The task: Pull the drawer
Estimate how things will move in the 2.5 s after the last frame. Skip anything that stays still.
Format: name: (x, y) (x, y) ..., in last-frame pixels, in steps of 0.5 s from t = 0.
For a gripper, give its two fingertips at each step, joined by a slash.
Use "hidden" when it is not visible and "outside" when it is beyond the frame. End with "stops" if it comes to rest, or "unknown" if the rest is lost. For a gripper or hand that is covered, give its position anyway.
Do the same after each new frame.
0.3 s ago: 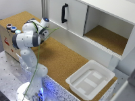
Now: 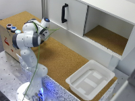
wooden drawer with black handle: hidden (31, 41) (33, 43) (36, 45) (38, 46) (39, 47)
gripper: (40, 38)/(39, 37) (42, 39)/(41, 38) (45, 42)/(44, 40) (49, 44)/(48, 42) (52, 45)/(51, 44) (53, 46)/(52, 45)

